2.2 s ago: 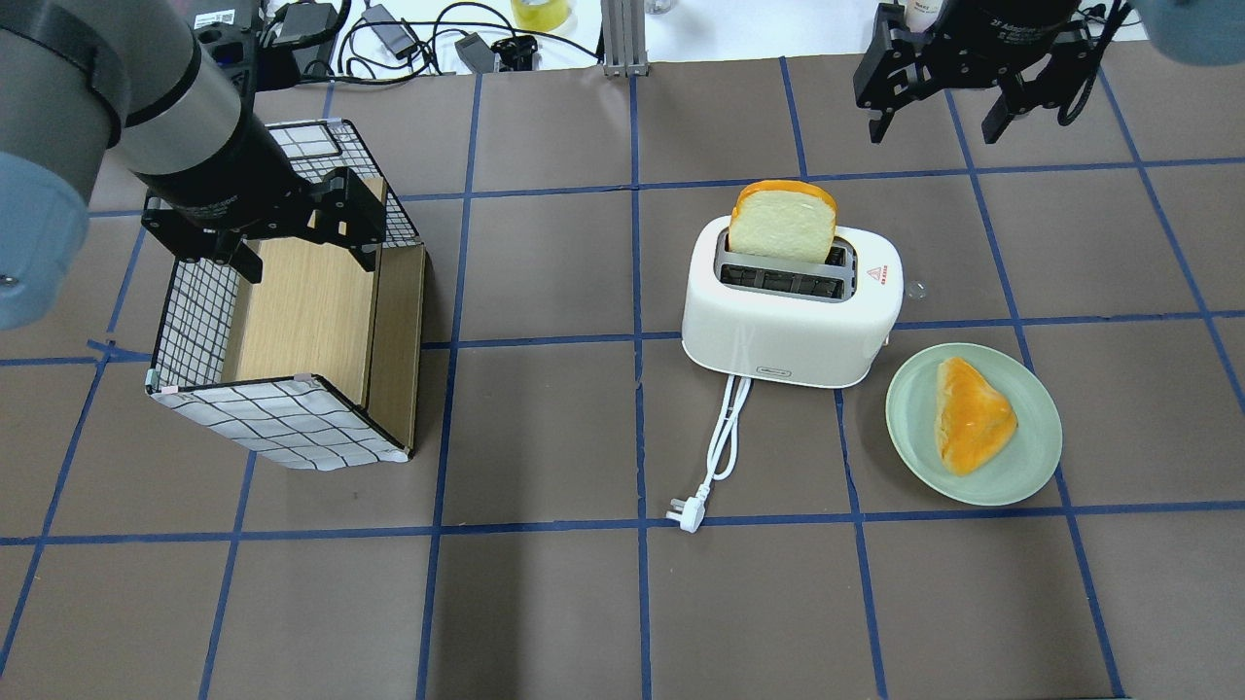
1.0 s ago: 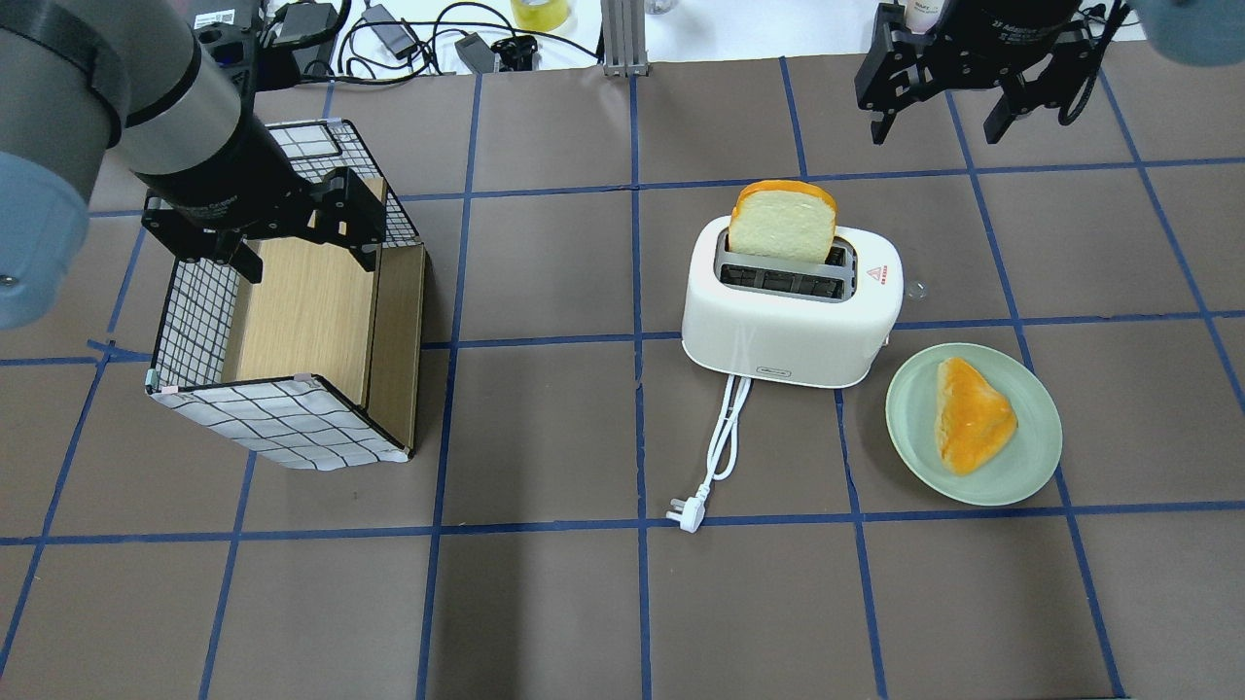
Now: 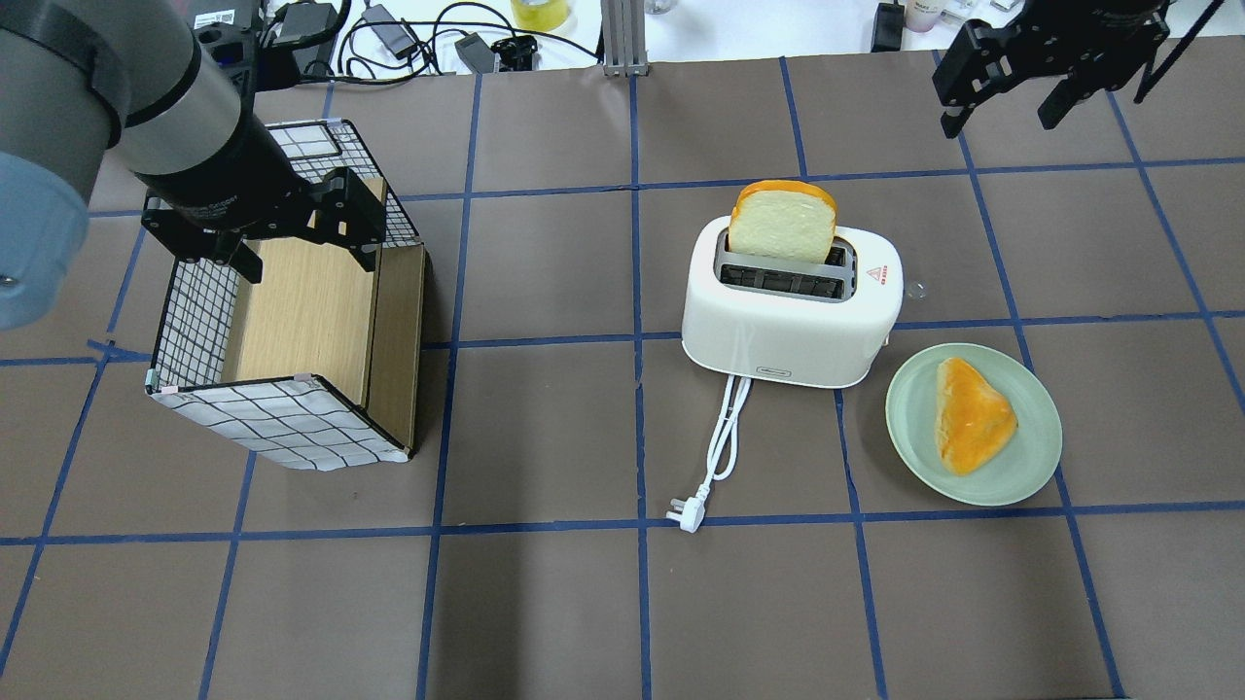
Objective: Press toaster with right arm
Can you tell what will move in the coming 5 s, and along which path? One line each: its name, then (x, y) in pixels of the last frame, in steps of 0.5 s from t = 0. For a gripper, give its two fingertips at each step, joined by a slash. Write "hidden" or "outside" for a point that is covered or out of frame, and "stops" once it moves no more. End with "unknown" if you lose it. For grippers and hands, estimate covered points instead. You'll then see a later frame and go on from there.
robot's right gripper: (947, 127)/(1043, 119) (979, 147)/(1005, 147) (970, 178)/(978, 179) (943, 217)/(944, 217) (934, 260)/(934, 260) (937, 276)/(938, 276) (926, 270)/(926, 270) (919, 263)/(919, 263) (915, 275)/(915, 276) (912, 280)/(913, 280) (911, 286)/(911, 286)

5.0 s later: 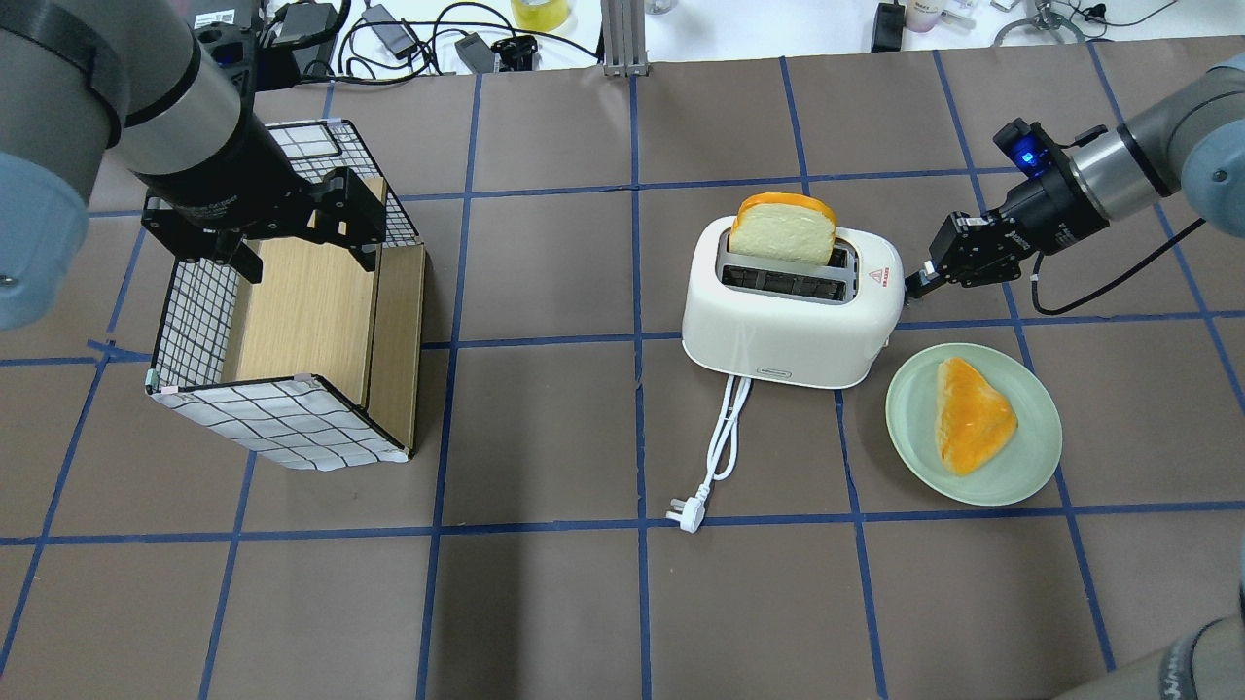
square bread slice: (782, 237) (787, 256) (789, 266) (779, 248) (781, 237) stops
robot's right gripper: (911, 285)/(911, 286) (910, 299)/(910, 299) (908, 311)/(908, 311) (920, 300)/(920, 300) (990, 234)/(996, 237) (1076, 161)/(1148, 179) (1065, 112)/(1171, 133) (936, 107)/(1041, 126) (880, 111)/(983, 131) (871, 117)/(974, 127) (858, 133)/(961, 134)

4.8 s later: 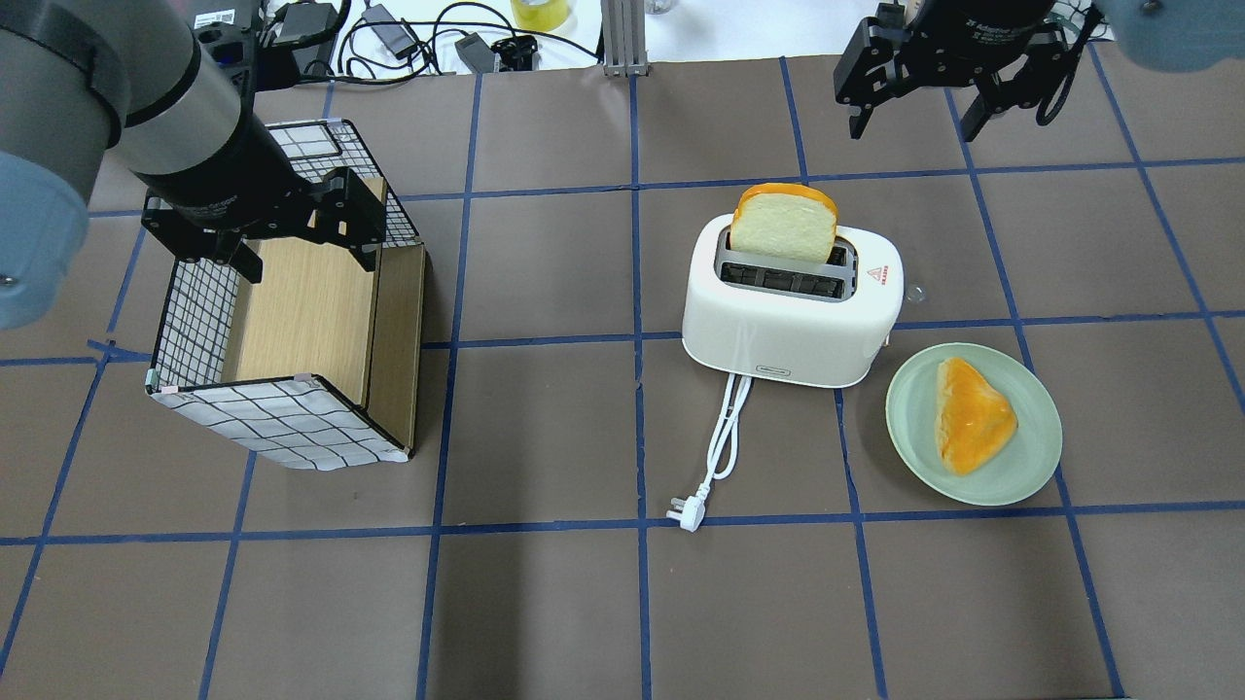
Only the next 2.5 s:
robot's right gripper: (862, 128)/(965, 132) (871, 135)/(974, 131) (890, 130)/(994, 127) (890, 132)/(994, 130) (879, 132)/(981, 132) (876, 131)/(978, 130)

